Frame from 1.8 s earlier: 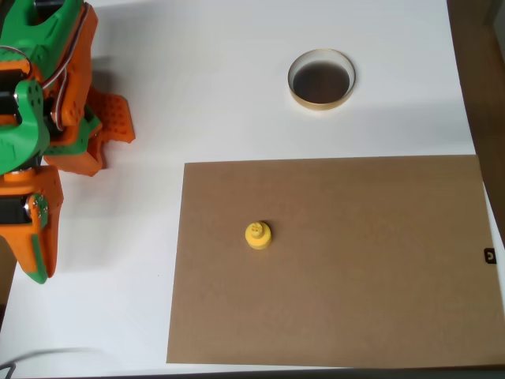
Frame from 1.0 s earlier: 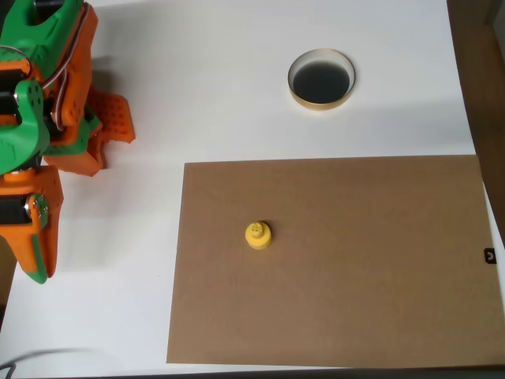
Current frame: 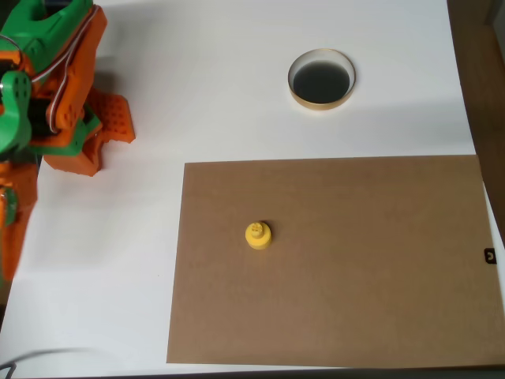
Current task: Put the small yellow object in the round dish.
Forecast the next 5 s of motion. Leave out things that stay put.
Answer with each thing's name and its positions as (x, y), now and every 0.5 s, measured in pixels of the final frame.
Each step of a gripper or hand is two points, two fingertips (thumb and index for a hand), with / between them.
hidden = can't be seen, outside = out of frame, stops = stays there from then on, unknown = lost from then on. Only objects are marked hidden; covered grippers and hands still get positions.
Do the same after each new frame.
small yellow peg: (258, 235) (258, 235) (258, 235) (258, 235) (258, 235) (258, 235) (258, 235) (258, 236) (265, 219) (290, 140) (306, 77)
gripper: (0, 284)/outside outside (72, 273)/(72, 305) (147, 267)/(171, 296) (215, 255)/(249, 279) (243, 234)/(279, 255) (246, 235)/(275, 253) (254, 231)/(270, 240) (255, 220)/(268, 226) (287, 125)/(303, 123) (299, 85)/(313, 81)

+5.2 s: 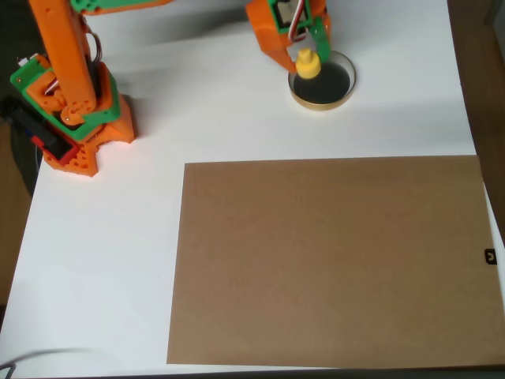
small yellow peg: (308, 64) (319, 61) (327, 77) (331, 86) stops
gripper: (298, 64)/(312, 59) (313, 70)/(326, 65) (307, 77)/(336, 65) (269, 143)/(305, 135) (152, 273)/(174, 289) (73, 312)/(68, 343) (57, 294)/(40, 319) (60, 287)/(52, 298) (61, 289)/(61, 290) (57, 292)/(56, 292) (58, 292)/(57, 292)

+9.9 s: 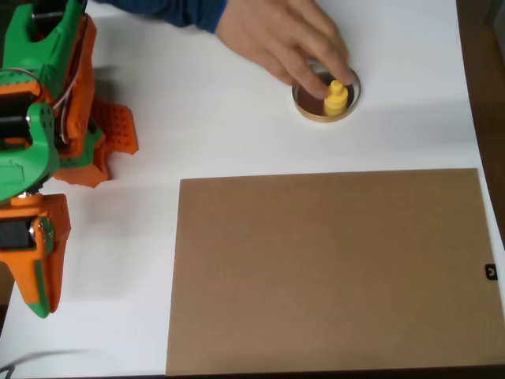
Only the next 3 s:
small yellow peg: (337, 97) (337, 97) (337, 97) (337, 97) (291, 186) (257, 253) (257, 253)
human hand: (335, 66)/(349, 80) (319, 56)/(332, 69) (321, 62)/(333, 74) (336, 80)/(345, 89) (296, 178)/(303, 192) (264, 249)/(271, 267) outside

